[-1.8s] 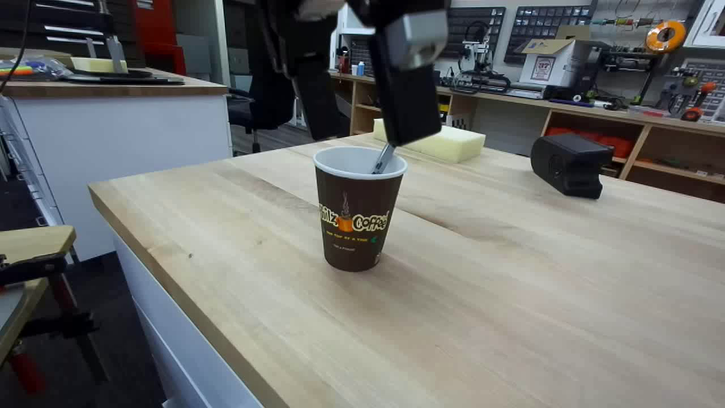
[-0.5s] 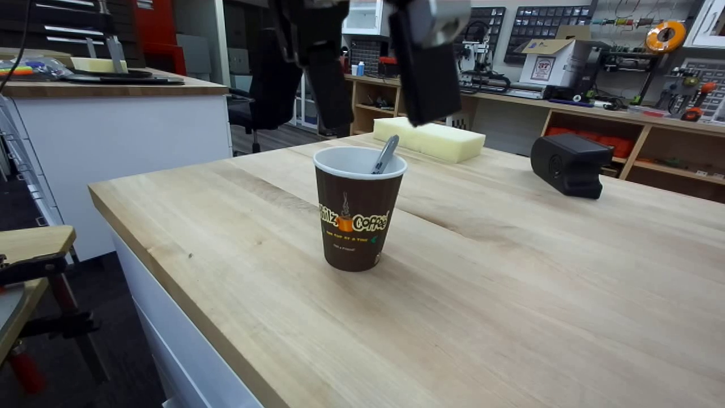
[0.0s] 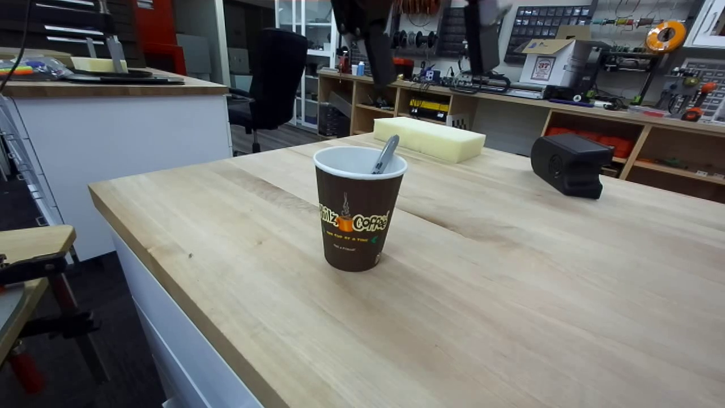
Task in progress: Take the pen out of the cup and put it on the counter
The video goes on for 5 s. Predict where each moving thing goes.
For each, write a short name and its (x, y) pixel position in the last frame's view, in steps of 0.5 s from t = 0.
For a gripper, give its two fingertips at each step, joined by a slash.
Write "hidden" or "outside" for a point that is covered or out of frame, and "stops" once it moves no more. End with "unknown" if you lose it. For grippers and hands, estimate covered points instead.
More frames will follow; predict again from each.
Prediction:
grey marker pen with black cap: (366, 193) (366, 193) (366, 193) (366, 193) (366, 193) (366, 193) (366, 193) (366, 193) (366, 193) (362, 192) (359, 171)
black two-finger robot gripper: (386, 83)/(485, 71) (372, 87)/(465, 107) (353, 93)/(436, 117) (362, 99)/(444, 122) (366, 108)/(444, 131) (365, 118)/(434, 144) (366, 119)/(428, 144) (363, 126)/(426, 154) (376, 142)/(406, 155) (383, 143)/(396, 150) (383, 122)/(397, 129)

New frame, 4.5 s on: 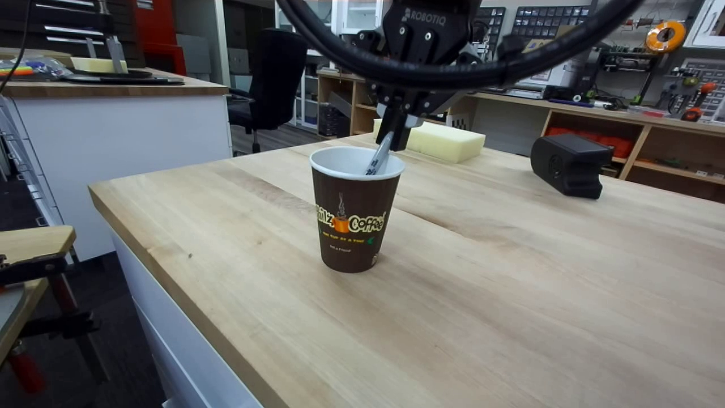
grey marker pen with black cap: (361, 192) (359, 169) (357, 147) (374, 125) (429, 102) (455, 85) (423, 84) (384, 108) (361, 129) (351, 162) (353, 162)
brown paper coffee cup: (353, 210) (344, 211) (334, 212) (326, 214) stops
black two-finger robot gripper: (383, 143)/(395, 150) (383, 120)/(397, 127) (384, 98)/(398, 105) (397, 76)/(411, 81) (435, 54)/(449, 57) (450, 41)/(464, 42) (420, 43)/(431, 44) (382, 75)/(393, 76) (359, 98)/(371, 100) (339, 104)/(367, 106) (349, 89)/(397, 84)

